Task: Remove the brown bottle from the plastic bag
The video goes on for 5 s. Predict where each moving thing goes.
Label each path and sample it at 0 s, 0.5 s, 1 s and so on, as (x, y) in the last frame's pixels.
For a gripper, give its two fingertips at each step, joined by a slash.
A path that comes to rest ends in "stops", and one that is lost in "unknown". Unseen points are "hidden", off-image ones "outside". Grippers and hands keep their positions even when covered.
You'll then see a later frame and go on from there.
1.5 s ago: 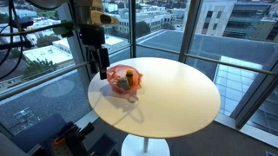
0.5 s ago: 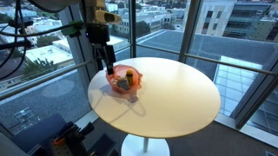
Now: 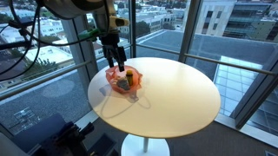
gripper: (122, 72)/(113, 68) (125, 70)/(116, 66) (124, 72)/(116, 68) (128, 74)/(119, 70) (130, 77)/(121, 72) (133, 76)/(124, 72) (133, 72)/(124, 69) (135, 72)/(126, 69) (134, 74)/(125, 70) (131, 75)/(127, 73) (131, 72)/(127, 70)

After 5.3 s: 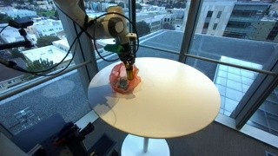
brown bottle with yellow cap: (130, 72) (128, 70) (127, 68) (130, 67) (139, 69) (144, 83) (146, 94) (146, 97) (145, 98) stops
gripper: (131, 69)/(127, 67) (130, 67)/(125, 65) (128, 64)/(124, 62) (131, 62)/(127, 60) (141, 64)/(136, 62) (147, 78)/(142, 75) (147, 91)/(144, 87) (148, 97)/(144, 92) (148, 98)/(143, 92) (150, 97)/(141, 88) (152, 96)/(143, 86)

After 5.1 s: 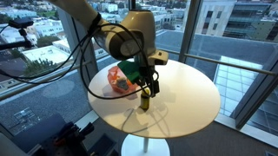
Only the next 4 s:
gripper: (153, 96)/(144, 86) (154, 99)/(144, 88) (154, 102)/(145, 91) (155, 104)/(146, 92) (155, 105)/(146, 93) (155, 105)/(147, 94) (155, 105)/(147, 93) (152, 95)/(143, 85) (140, 88)/(131, 80)

